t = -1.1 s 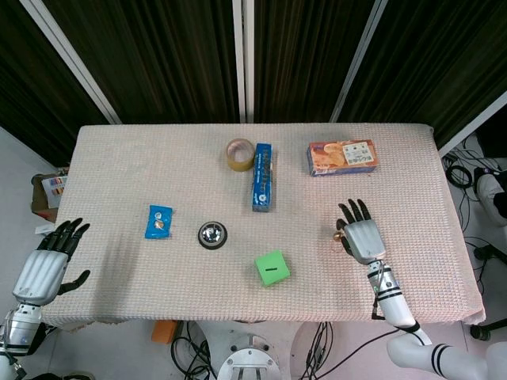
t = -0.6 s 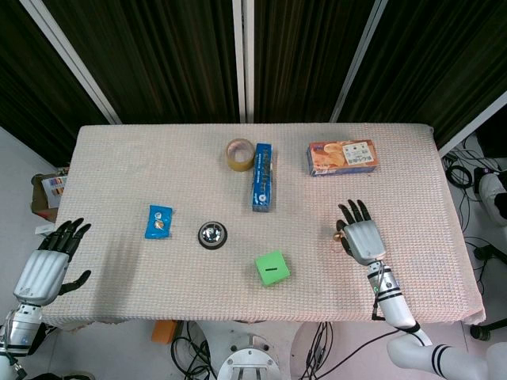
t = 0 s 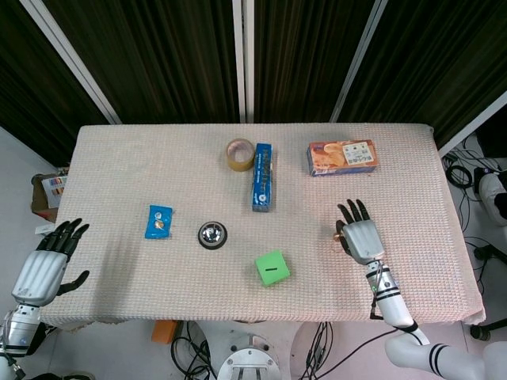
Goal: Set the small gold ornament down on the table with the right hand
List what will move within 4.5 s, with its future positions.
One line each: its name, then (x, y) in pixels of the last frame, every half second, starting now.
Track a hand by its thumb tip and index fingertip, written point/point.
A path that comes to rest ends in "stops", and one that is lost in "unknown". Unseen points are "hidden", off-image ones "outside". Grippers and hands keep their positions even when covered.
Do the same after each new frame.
small gold bell ornament: (338, 237) (338, 237) (338, 237) (340, 234) (346, 229) (350, 230) (349, 236) stops
right robot hand: (341, 237)/(339, 230) (341, 237)/(339, 231) (341, 237)/(339, 231) (341, 234)/(339, 229) (345, 230)/(343, 224) (351, 231)/(349, 225) (352, 236)/(349, 230) (350, 239)/(347, 230) (362, 246)/(356, 222) (402, 258)/(398, 215)

